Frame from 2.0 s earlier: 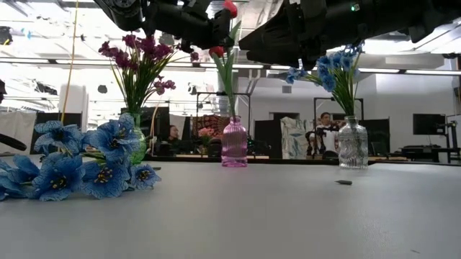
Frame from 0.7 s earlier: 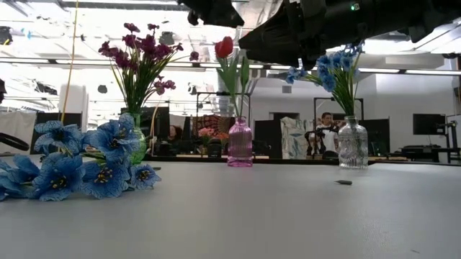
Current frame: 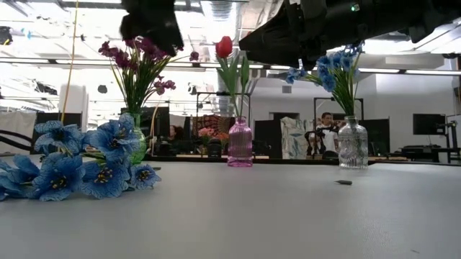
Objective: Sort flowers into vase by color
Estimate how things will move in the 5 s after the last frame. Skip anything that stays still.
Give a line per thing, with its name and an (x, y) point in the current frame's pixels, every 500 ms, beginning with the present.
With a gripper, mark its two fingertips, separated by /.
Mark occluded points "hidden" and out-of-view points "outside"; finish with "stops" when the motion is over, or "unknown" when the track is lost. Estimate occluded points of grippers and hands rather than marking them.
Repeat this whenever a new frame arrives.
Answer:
blue flower bunch: (79, 164) (79, 164) (81, 166) (83, 166) (74, 165) (95, 149) (149, 115) (184, 78) (210, 53) (232, 44) (243, 39)
robot's left gripper: (177, 54)/(182, 48) (128, 105)/(137, 100) (114, 163)/(125, 163) (114, 170)/(126, 170) (118, 176)/(122, 176) (152, 160)/(152, 160) (191, 128)/(191, 128) (225, 98)/(225, 98) (251, 72)/(251, 72) (263, 59)/(263, 59) (269, 57)/(272, 53)
robot's right gripper: (241, 47)/(249, 59) (241, 47)/(248, 58) (241, 47)/(248, 59) (241, 47)/(248, 59) (241, 47)/(248, 58) (241, 34)/(241, 51) (257, 60)/(250, 59) (264, 65)/(255, 55) (265, 74)/(256, 64) (268, 84)/(260, 73) (264, 81)/(263, 80)

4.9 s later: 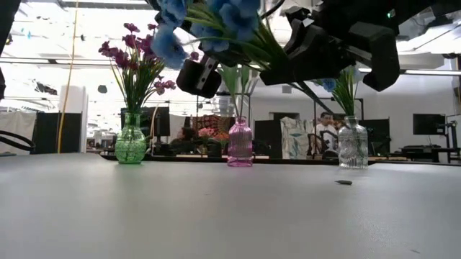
blue flower bunch: (241, 41) (248, 30) (294, 27) (336, 22) (351, 4) (358, 2) (372, 8) (379, 17) (379, 30) (378, 37) (372, 47)
robot's left gripper: (269, 55)/(270, 53) (272, 43)/(279, 21) (261, 19)/outside (218, 1)/outside (200, 45)/(196, 23) (195, 61)/(190, 43) (201, 49)/(196, 29) (209, 49)/(206, 30) (210, 49)/(207, 31) (213, 54)/(211, 38) (215, 58)/(214, 42)
robot's right gripper: (264, 82)/(262, 79) (264, 77)/(263, 76) (283, 51)/(281, 50) (317, 43)/(316, 44) (335, 11)/(335, 11) (344, 13)/(345, 14) (359, 31)/(361, 31) (356, 41)/(357, 41) (358, 48)/(359, 48) (361, 57)/(363, 58) (360, 55)/(361, 56)

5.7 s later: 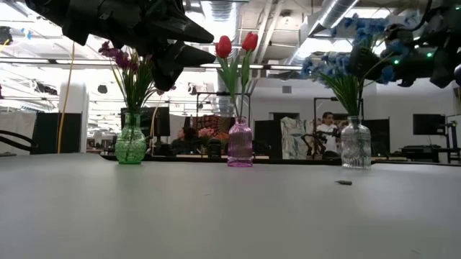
blue flower bunch: (364, 62) (361, 70) (358, 75) (359, 78) (361, 79) (363, 79) (367, 75) stops
robot's right gripper: (351, 71)/(353, 71) (347, 82)/(350, 82) (345, 81)/(354, 83) (351, 83)/(364, 85) (357, 77)/(371, 80) (361, 72)/(375, 76) (364, 57)/(380, 60) (368, 57)/(384, 59) (363, 69)/(378, 71) (359, 79)/(373, 80) (355, 90)/(366, 90)

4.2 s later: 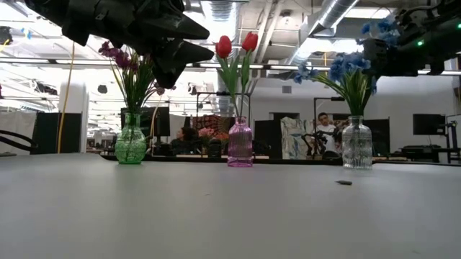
robot's left gripper: (212, 53)/(209, 37) (212, 53)/(209, 37) (212, 53)/(208, 37) (212, 52)/(208, 36) (182, 29)/(176, 14) (155, 37)/(149, 25) (153, 51)/(147, 42) (147, 73)/(143, 66) (137, 79)/(134, 73) (138, 81)/(135, 76) (139, 75)/(137, 70)
robot's right gripper: (362, 71)/(376, 73) (358, 86)/(370, 87) (359, 96)/(369, 97) (373, 95)/(378, 99) (390, 76)/(387, 85) (395, 57)/(395, 57) (385, 29)/(385, 29) (372, 41)/(371, 41) (372, 51)/(372, 52) (369, 65)/(369, 65) (367, 66)/(367, 67)

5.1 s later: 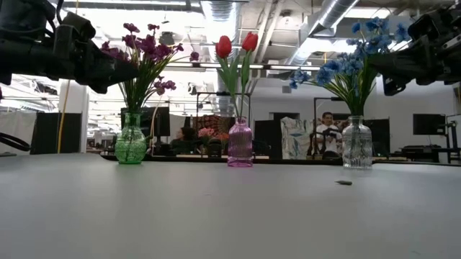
robot's left gripper: (139, 75)/(136, 70) (138, 82)/(135, 78) (127, 80)/(123, 76) (125, 69)/(120, 65) stops

